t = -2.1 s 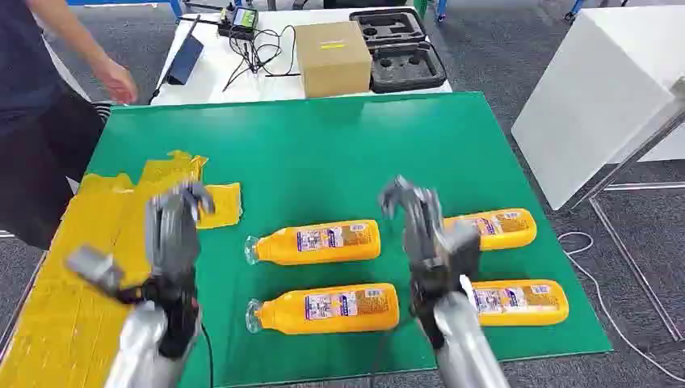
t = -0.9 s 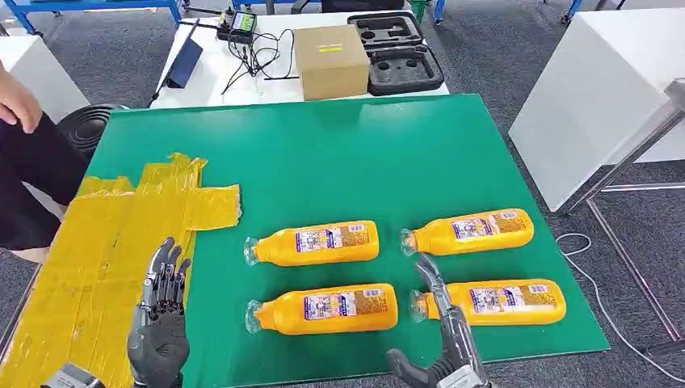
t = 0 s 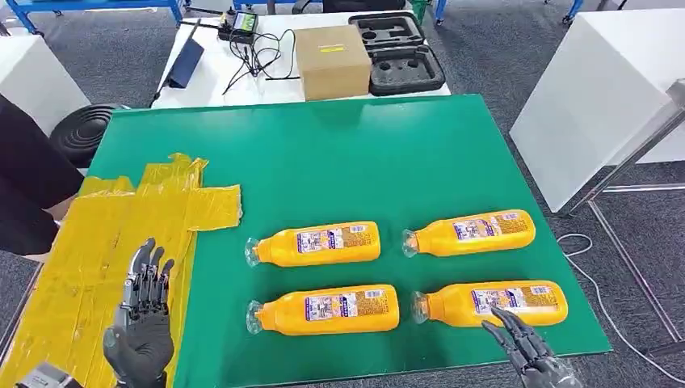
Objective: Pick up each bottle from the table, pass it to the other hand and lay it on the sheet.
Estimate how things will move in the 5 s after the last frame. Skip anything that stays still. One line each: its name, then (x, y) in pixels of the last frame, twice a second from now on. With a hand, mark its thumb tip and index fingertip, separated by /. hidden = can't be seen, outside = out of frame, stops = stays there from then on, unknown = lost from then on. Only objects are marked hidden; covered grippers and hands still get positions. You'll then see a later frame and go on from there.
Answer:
orange juice bottle: (493, 303) (493, 303) (493, 303) (493, 303) (493, 303) (495, 305) (499, 315) (497, 320) (488, 322) (504, 314) (564, 273)
left robot hand: (110, 332)/(150, 240) (107, 327)/(146, 241) (97, 324)/(136, 240) (91, 322)/(132, 238) (82, 323)/(122, 239) (86, 316)/(129, 234) (100, 303)/(140, 228) (109, 298)/(148, 225) (112, 298)/(150, 224) (117, 300)/(151, 226) (130, 300)/(155, 228)
right robot hand: (482, 386)/(483, 323) (519, 386)/(521, 308) (541, 356)/(535, 277) (539, 336)/(540, 261) (532, 332)/(524, 265) (530, 339)/(519, 284) (530, 347)/(527, 292) (528, 348)/(529, 293) (514, 352)/(517, 304) (517, 348)/(524, 292) (557, 312)/(587, 245)

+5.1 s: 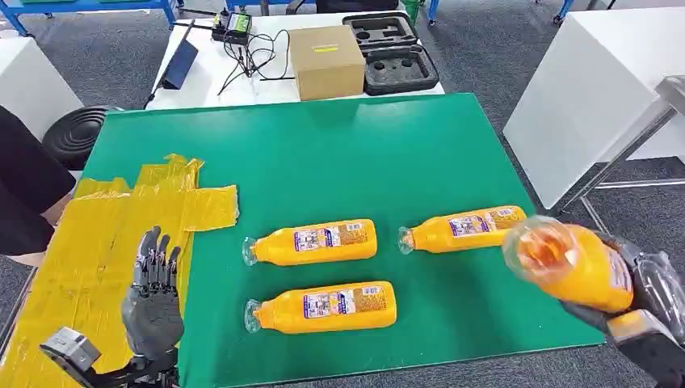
orange juice bottle: (576, 265) (496, 203) (406, 166) (317, 158) (261, 175) (218, 188) (185, 209) (166, 241) (167, 260) (171, 275) (160, 285)
left robot hand: (133, 300)/(156, 228) (196, 281)/(176, 212) (223, 265)/(184, 195) (233, 255)/(198, 183) (235, 257)/(201, 187) (235, 259)/(195, 194) (232, 262)/(190, 195) (225, 267)/(188, 186) (224, 278)/(187, 207) (225, 291)/(187, 235) (209, 298)/(170, 249)
right robot hand: (565, 304)/(599, 236) (496, 242)/(523, 187) (415, 210)/(438, 155) (345, 206)/(360, 142) (307, 220)/(312, 152) (276, 230)/(276, 163) (252, 246)/(246, 180) (238, 270)/(225, 205) (239, 290)/(224, 223) (244, 309)/(228, 238) (268, 331)/(267, 252)

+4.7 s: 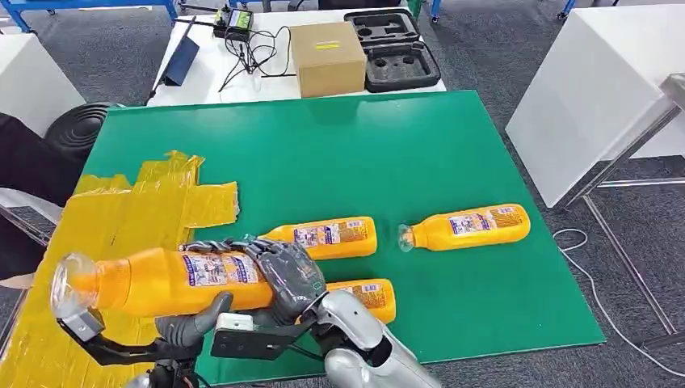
orange juice bottle: (173, 281) (151, 288) (150, 275) (151, 258) (184, 254) (159, 265) (150, 268) (153, 265) (167, 259) (163, 258) (148, 262)
left robot hand: (226, 296)/(187, 247) (198, 300)/(159, 251) (200, 283)/(147, 240) (200, 263)/(134, 224) (181, 280)/(175, 221) (167, 284)/(165, 238) (162, 286)/(155, 233) (163, 278)/(147, 220) (171, 256)/(144, 204) (166, 239)/(138, 183) (154, 223)/(131, 159)
right robot hand: (246, 316)/(230, 244) (282, 341)/(291, 257) (360, 326)/(363, 233) (438, 303)/(430, 206) (483, 328)/(473, 229) (485, 342)/(471, 240) (483, 345)/(467, 244) (469, 339)/(460, 244) (439, 325)/(450, 240) (406, 318)/(422, 241) (372, 315)/(383, 246)

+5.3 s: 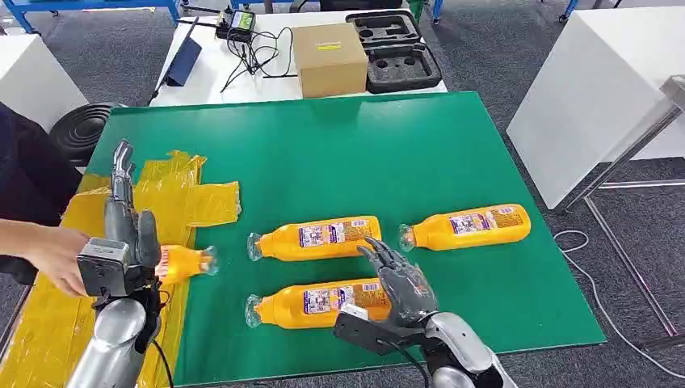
orange juice bottle: (139, 264) (82, 158) (84, 99) (153, 82) (188, 76) stops
orange juice bottle: (323, 305) (323, 305) (322, 301) (322, 293) (325, 277) (367, 231) (369, 198) (328, 183) (286, 169) (247, 175) (215, 190)
left robot hand: (147, 214)/(126, 144) (163, 197)/(145, 125) (167, 188)/(151, 118) (165, 186)/(150, 118) (152, 185)/(141, 122) (162, 199)/(157, 141) (186, 210)/(179, 153) (205, 213)/(193, 156) (224, 216)/(207, 158) (227, 216)/(200, 161) (215, 215)/(185, 158)
right robot hand: (351, 313)/(360, 249) (337, 321)/(344, 260) (335, 324)/(341, 266) (339, 320)/(344, 268) (351, 311)/(352, 257) (387, 276)/(401, 213) (389, 248)/(408, 181) (358, 236)/(370, 167) (328, 224)/(332, 153) (296, 227)/(296, 156) (271, 239)/(266, 169)
human hand on the right: outside (88, 66)/(117, 88) (69, 42)/(110, 62) (109, 33)/(148, 42) (152, 36)/(184, 36) (136, 39)/(164, 38) outside outside outside outside outside
human hand on the left: (102, 242)/(98, 281) (52, 160)/(63, 180) (35, 126)/(62, 137) outside outside outside outside outside outside outside outside

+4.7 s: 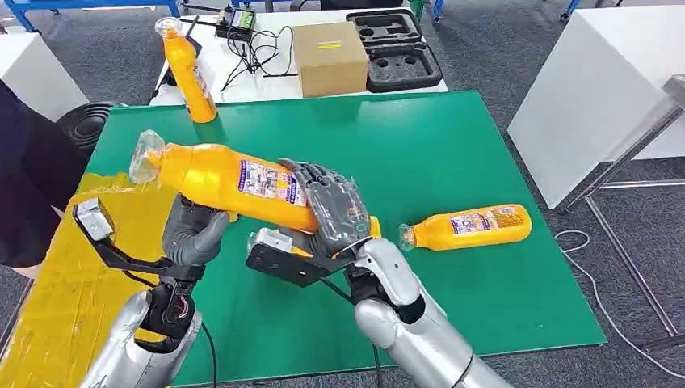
orange juice bottle: (231, 183) (204, 195) (177, 207) (173, 209) (174, 209) (167, 198) (159, 188) (160, 212) (161, 232) (192, 216) (222, 177)
left robot hand: (224, 214)/(193, 163) (209, 215)/(180, 154) (194, 215)/(167, 145) (192, 214)/(168, 155) (194, 211)/(171, 169) (197, 205)/(153, 172) (200, 199)/(134, 175) (187, 224)/(172, 184) (187, 244)/(188, 201) (198, 258)/(200, 204) (195, 273)/(194, 210)
right robot hand: (284, 232)/(281, 162) (262, 244)/(256, 173) (240, 256)/(230, 184) (236, 259)/(226, 187) (238, 260)/(228, 189) (322, 233)/(332, 158) (406, 206)/(437, 126) (424, 215)/(449, 140) (431, 217)/(454, 147) (429, 217)/(451, 151) (437, 234)/(460, 167)

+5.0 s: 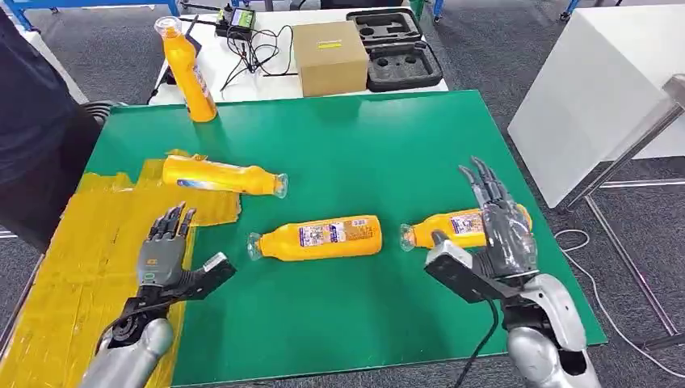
orange juice bottle: (222, 177) (225, 174) (141, 141) (112, 107) (84, 73) (174, 100) stops
left robot hand: (195, 273)/(194, 210) (110, 225)/(92, 187) (81, 238)/(55, 190) (76, 241)/(50, 192) (71, 243)/(46, 195) (58, 244)/(35, 194) (52, 245)/(29, 197) (52, 246)/(27, 199) (48, 244)/(24, 197) (44, 249)/(22, 199) (49, 245)/(28, 196)
right robot hand: (437, 234)/(460, 167) (530, 300)/(538, 226) (567, 314)/(569, 237) (543, 306)/(543, 234) (519, 298)/(516, 230) (531, 281)/(535, 221) (567, 236)/(573, 188) (560, 229)/(562, 183) (533, 229)/(532, 187) (506, 247)/(501, 207) (510, 249)/(503, 207)
human hand on the right: outside outside outside outside (62, 45)/(105, 51) outside outside outside outside (61, 75)/(71, 85) outside
human hand on the left: outside (178, 141)/(187, 182) (98, 128)/(113, 159) (91, 88)/(109, 108) (84, 49)/(105, 58) (157, 74)/(178, 81) (144, 102)/(164, 106) outside outside outside outside

